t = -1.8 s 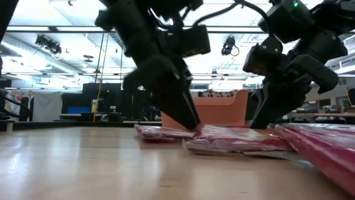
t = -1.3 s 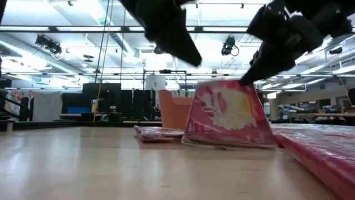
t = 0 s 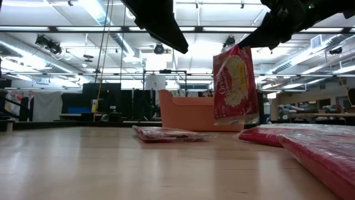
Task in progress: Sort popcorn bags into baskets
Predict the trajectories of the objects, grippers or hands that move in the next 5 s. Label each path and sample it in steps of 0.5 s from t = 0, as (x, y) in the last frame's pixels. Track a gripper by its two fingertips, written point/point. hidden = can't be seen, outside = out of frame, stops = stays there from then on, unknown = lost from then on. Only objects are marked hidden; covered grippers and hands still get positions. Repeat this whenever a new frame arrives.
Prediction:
red popcorn bag: (236, 85) (217, 72) (198, 58) (183, 47) hidden hidden hidden hidden hidden hidden hidden
red popcorn bag: (170, 134) (170, 134) (170, 134) (170, 134) (170, 134) (170, 134) (170, 134) (170, 134) (171, 133) (180, 127) (190, 125)
robot's left gripper: (187, 51)/(189, 48) (175, 78)/(174, 78) (151, 79)/(149, 79) (140, 77)/(139, 76) (139, 79)/(138, 77) (136, 83)/(135, 81) (136, 86)/(132, 90) (140, 113)/(131, 126) (143, 125)/(134, 136) (141, 130)/(140, 131) (162, 96)/(162, 96)
robot's right gripper: (239, 46)/(239, 46) (232, 34)/(232, 34) (218, 29)/(218, 29) (187, 23)/(187, 23) (182, 57)/(182, 57) (204, 81)/(205, 81) (225, 90)/(227, 89) (219, 69)/(220, 70) (212, 50)/(213, 51) (208, 37)/(208, 39) (212, 51)/(209, 52)

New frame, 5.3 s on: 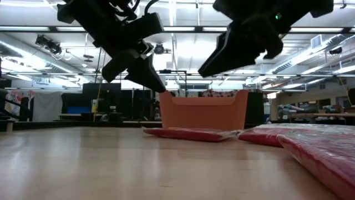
red popcorn bag: (191, 134) (193, 133) (194, 133) (196, 130) (199, 124) (201, 118) (196, 110) (187, 100) (181, 87) (190, 59) (195, 70)
robot's left gripper: (165, 91)/(165, 91) (157, 102)/(155, 105) (161, 132)/(159, 135) (164, 137)/(163, 140) (164, 137)/(162, 141) (168, 107)/(165, 110) (167, 104)/(162, 117) (166, 109)/(163, 115) (161, 101)/(160, 102) (179, 66)/(180, 66) (187, 78)/(188, 78)
robot's right gripper: (202, 76)/(200, 73) (223, 125)/(213, 113) (237, 134)/(223, 121) (233, 134)/(216, 118) (227, 132)/(221, 127) (220, 118)/(220, 118) (199, 81)/(199, 81) (190, 68)/(189, 69) (225, 74)/(222, 73) (261, 69)/(259, 68) (274, 71)/(273, 70)

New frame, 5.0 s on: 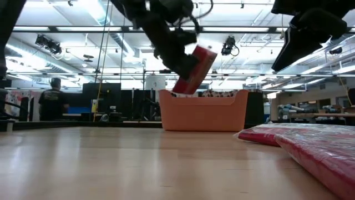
red popcorn bag: (195, 70) (198, 90) (196, 99) hidden hidden hidden hidden hidden hidden hidden hidden
red popcorn bag: (298, 136) (298, 136) (298, 136) (298, 136) (298, 136) (294, 134) (291, 124) (289, 115) (286, 106) (279, 105) (284, 105)
red popcorn bag: (336, 160) (336, 160) (336, 160) (336, 160) (334, 160) (325, 162) (305, 164) (285, 166) (269, 168) stops
robot's left gripper: (187, 78)/(188, 78) (187, 96)/(190, 97) (190, 90)/(195, 96) (215, 96)/(213, 99) (238, 114)/(236, 121) (257, 131)/(257, 140) (248, 131)/(249, 140) (244, 133)/(244, 143) (242, 134)/(243, 144) (244, 135)/(244, 144) (246, 134)/(245, 143)
robot's right gripper: (274, 71)/(273, 70) (270, 67)/(268, 67) (293, 79)/(285, 80) (354, 114)/(336, 113) outside (350, 148)/(330, 140) (300, 114)/(284, 105) (297, 107)/(279, 94) (303, 98)/(283, 85) (282, 85)/(263, 70) (293, 95)/(272, 82)

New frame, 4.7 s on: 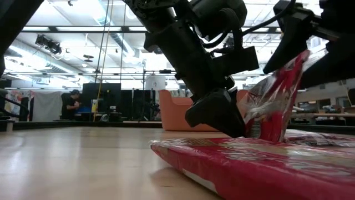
red popcorn bag: (276, 104) (289, 106) (255, 85) (221, 64) (204, 80) (194, 95) (196, 102) (197, 103) (199, 104) (203, 106) (203, 106)
red popcorn bag: (269, 168) (268, 168) (260, 168) (252, 169) stops
robot's left gripper: (245, 135)/(245, 145) (246, 121)/(245, 128) (209, 94)/(207, 99) (176, 70)/(175, 72) (160, 67)/(160, 68) (145, 50)/(146, 50) (140, 55)/(141, 55) (140, 58)/(140, 56) (139, 61)/(140, 59) (138, 65)/(138, 64) (132, 72)/(130, 70)
robot's right gripper: (285, 89)/(264, 74) (296, 99)/(282, 91) (284, 94)/(282, 93) (232, 57)/(232, 57) (206, 72)/(207, 71) (190, 92)/(191, 90) (196, 86)/(201, 83) (183, 92)/(185, 90) (195, 108)/(197, 106) (198, 84)/(201, 82) (195, 72)/(189, 76)

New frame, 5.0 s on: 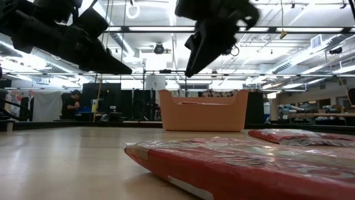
red popcorn bag: (252, 169) (252, 169) (256, 172) (224, 137) (218, 137) (218, 137) (215, 137) (208, 137) (207, 136) (209, 128) (215, 124)
robot's left gripper: (132, 72)/(130, 70) (134, 66)/(133, 64) (135, 65)/(133, 64) (135, 64)/(134, 63) (144, 78)/(142, 77) (165, 107)/(161, 117) (185, 114)/(179, 131) (178, 118)/(174, 125) (177, 126)/(171, 135) (186, 132)/(181, 140) (185, 131)/(185, 131)
robot's right gripper: (195, 72)/(189, 76) (248, 87)/(228, 95) (262, 152)/(234, 150) (212, 136)/(211, 131) (214, 88)/(213, 88) (254, 125)/(251, 124) (238, 133)/(236, 132) (238, 135)/(237, 135) (243, 136)/(242, 137) (235, 133)/(235, 134) (233, 86)/(229, 86)

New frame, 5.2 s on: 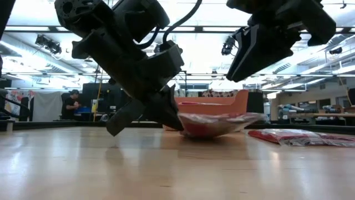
red popcorn bag: (216, 124) (218, 112) (219, 105) (218, 105) (223, 86) (224, 61) (213, 60) (213, 76) (207, 87) (205, 97) (205, 102)
robot's left gripper: (186, 128)/(186, 129) (190, 114)/(190, 114) (190, 114)/(190, 114) (190, 114)/(190, 114) (186, 113)/(185, 118) (179, 96)/(178, 99) (159, 84)/(158, 86) (154, 80)/(152, 81) (141, 76)/(138, 77) (141, 76)/(137, 77) (138, 79)/(135, 79)
robot's right gripper: (234, 81)/(229, 79) (235, 57)/(223, 55) (229, 85)/(219, 73) (221, 92)/(219, 90) (227, 78)/(225, 77) (227, 34)/(227, 33) (205, 44)/(205, 43) (202, 62)/(203, 62) (200, 85)/(202, 84) (178, 80)/(184, 81) (187, 78)/(189, 79)

